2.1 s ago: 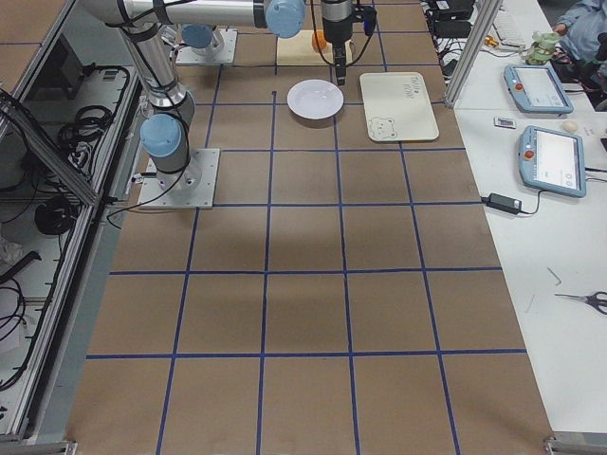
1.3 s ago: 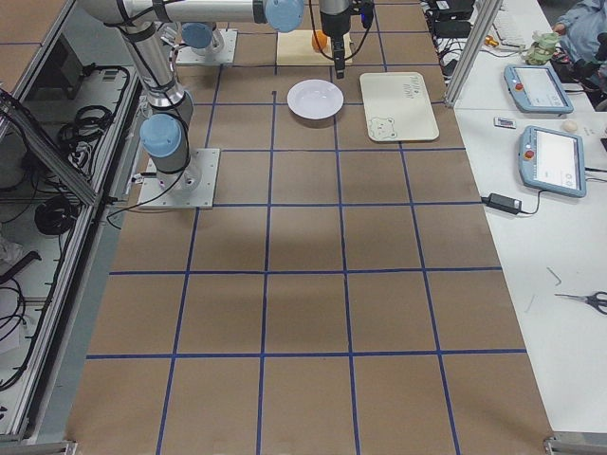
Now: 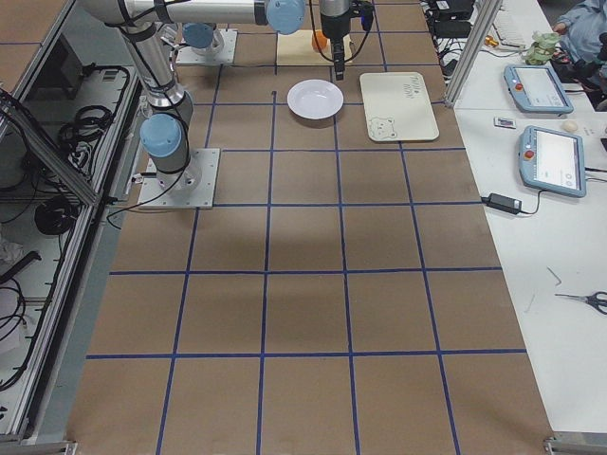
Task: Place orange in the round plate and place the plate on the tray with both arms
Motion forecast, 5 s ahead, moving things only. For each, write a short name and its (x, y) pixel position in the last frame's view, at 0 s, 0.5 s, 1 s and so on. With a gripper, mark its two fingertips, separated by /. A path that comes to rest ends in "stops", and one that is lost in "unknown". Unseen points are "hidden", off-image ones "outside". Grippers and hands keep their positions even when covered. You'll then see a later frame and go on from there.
orange: (321, 41) (321, 41) (321, 41) (321, 40) (322, 37) hidden hidden (316, 78) (318, 85) (320, 93) hidden
left gripper: outside outside outside (323, 44)/(323, 36) (325, 40)/(325, 32) (327, 27)/(327, 20) (324, 54)/(324, 46) (322, 82)/(321, 74) (323, 84)/(322, 75) (324, 85)/(323, 76) outside
right gripper: (340, 81)/(339, 73) (340, 81)/(339, 73) (340, 81)/(339, 74) (340, 82)/(339, 74) (340, 82)/(339, 74) (340, 82)/(339, 74) (340, 82)/(339, 74) (340, 82)/(339, 74) (339, 82)/(338, 75) (339, 83)/(338, 76) (332, 90)/(332, 87)

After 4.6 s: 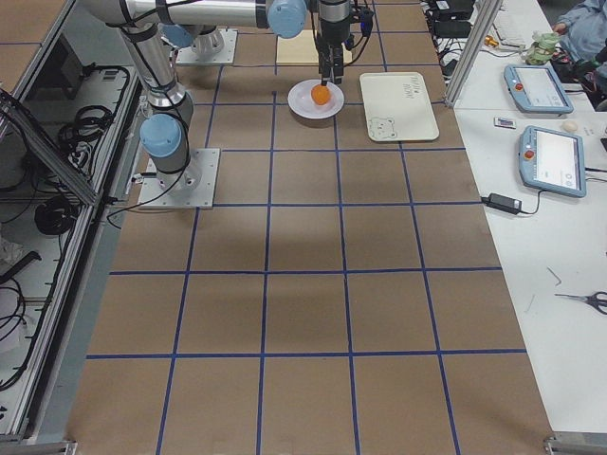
white round plate: (315, 99) (315, 99) (315, 99) (315, 99) (315, 99) (315, 99) (315, 99) (316, 98) (317, 98) (332, 89) (351, 79)
right gripper: (339, 83)/(338, 76) (330, 92)/(330, 91) (322, 100)/(322, 106) (317, 104)/(317, 113) (315, 103)/(315, 113) (311, 105)/(311, 114) (310, 108)/(310, 115) (311, 108)/(311, 113) (311, 107)/(311, 111) (325, 98)/(325, 102) (341, 87)/(341, 91)

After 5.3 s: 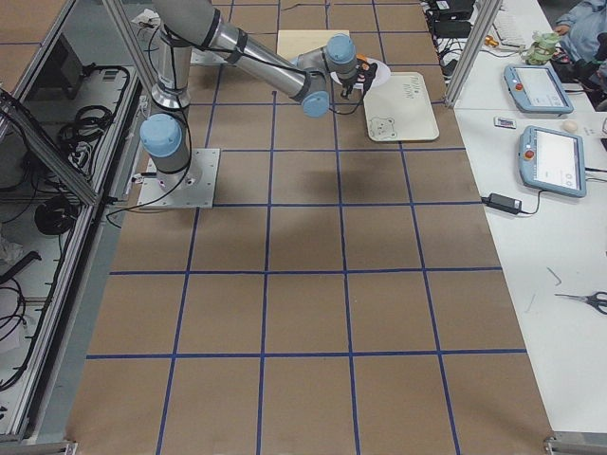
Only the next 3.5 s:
orange: (359, 64) (374, 71) (389, 78) (400, 83) hidden hidden hidden (389, 90)
white round plate: (362, 73) (375, 80) (388, 87) (398, 93) stops
right gripper: (351, 81)/(351, 84) (364, 88)/(364, 91) (377, 95)/(377, 99) (388, 100)/(388, 104) (389, 96)/(389, 103) (378, 91)/(378, 96) (356, 84)/(356, 83) (334, 78)/(334, 70)

